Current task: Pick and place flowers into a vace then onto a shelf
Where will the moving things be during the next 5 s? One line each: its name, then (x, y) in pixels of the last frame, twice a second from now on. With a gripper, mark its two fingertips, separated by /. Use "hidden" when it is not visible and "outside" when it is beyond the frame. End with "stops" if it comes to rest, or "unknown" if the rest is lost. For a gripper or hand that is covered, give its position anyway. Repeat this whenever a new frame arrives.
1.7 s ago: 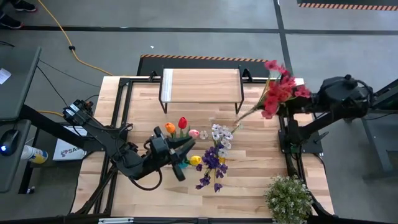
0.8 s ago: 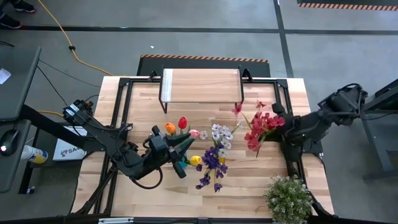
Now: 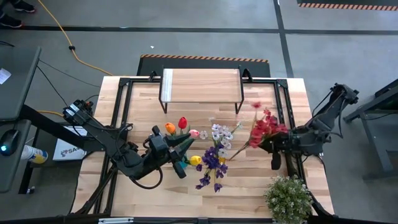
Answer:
red flower bunch: (262, 131) (256, 131) (251, 133) (244, 138) (239, 141) (238, 144) (238, 145) stops
purple flower bunch: (212, 167) (212, 167) (212, 167) (215, 168) (220, 168) (221, 168) (220, 168) (218, 168) (213, 167) (210, 168) (207, 168)
robot's left gripper: (190, 133)/(194, 138) (190, 133)/(194, 138) (190, 133)/(194, 138) (190, 134)/(194, 139) (188, 135)/(191, 140) (174, 138)/(177, 144) (171, 143)/(173, 148) (169, 145)/(171, 151) (166, 143)/(168, 148) (162, 142)/(165, 146) (162, 142)/(165, 146)
robot's right gripper: (250, 141)/(250, 141) (244, 141)/(244, 141) (239, 142)/(239, 142) (235, 146)/(235, 146) (233, 149)/(233, 149) (232, 151)/(232, 150) (231, 153)/(232, 148) (234, 160)/(234, 154) (238, 164)/(237, 158) (241, 166)/(240, 161) (245, 171)/(243, 165)

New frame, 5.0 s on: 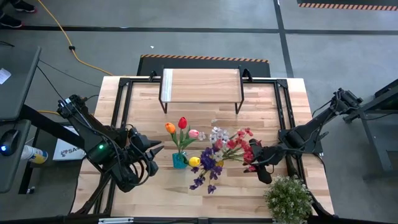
robot's left gripper: (162, 142)/(165, 146) (162, 142)/(165, 146) (159, 151)/(162, 155) (159, 157)/(161, 161) (161, 159)/(163, 163) (165, 158)/(168, 162) (167, 154)/(171, 157) (167, 153)/(171, 155) (171, 158)/(174, 161) (168, 166)/(171, 170) (168, 165)/(171, 168)
robot's right gripper: (245, 171)/(243, 165) (251, 169)/(249, 164) (258, 164)/(257, 159) (264, 158)/(262, 154) (268, 152)/(264, 148) (266, 149)/(262, 145) (267, 148)/(263, 144) (267, 149)/(263, 144) (267, 149)/(263, 145) (266, 146)/(262, 142) (266, 146)/(262, 142)

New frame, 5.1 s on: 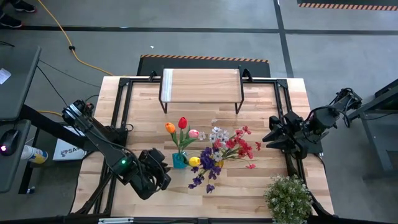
robot's left gripper: (168, 165)/(171, 168) (167, 160)/(176, 173) (172, 162)/(177, 171) (170, 158)/(175, 166) (175, 159)/(180, 167) (175, 159)/(180, 168) (173, 158)/(177, 166) (174, 156)/(178, 165) stops

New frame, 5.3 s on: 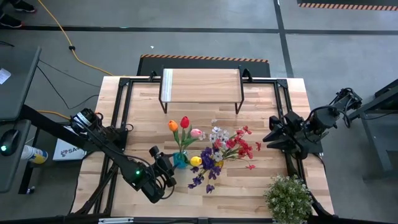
multicolored tulip bunch: (185, 139) (185, 139) (186, 139) (188, 138) (187, 136) (189, 136) (190, 136) (192, 136) (192, 133) stops
teal vase: (180, 160) (181, 160) (181, 159) (182, 159) (183, 157) (185, 157) (185, 157) (185, 157) (186, 154) stops
robot's left gripper: (176, 154)/(180, 162) (176, 153)/(180, 161) (177, 153)/(181, 161) (178, 152)/(182, 160) (179, 153)/(184, 161) (180, 153)/(185, 161) (180, 152)/(185, 159) (180, 151)/(186, 159) (182, 146)/(188, 153) stops

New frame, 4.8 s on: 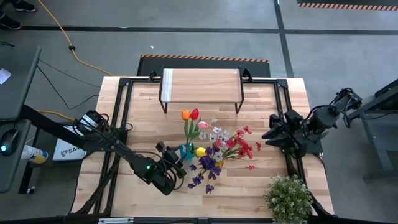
multicolored tulip bunch: (193, 131) (193, 131) (195, 132) (203, 134) (204, 135) (199, 134) (195, 135) (195, 137) (197, 138) stops

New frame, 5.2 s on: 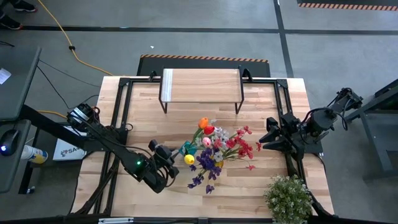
robot's left gripper: (176, 148)/(180, 152) (176, 144)/(183, 151) (178, 143)/(184, 148) (179, 141)/(186, 145) (180, 142)/(187, 146) (181, 142)/(187, 146) (182, 142)/(188, 145) (182, 143)/(188, 146) (185, 144)/(187, 145) (185, 144)/(187, 145) (179, 140)/(181, 141)

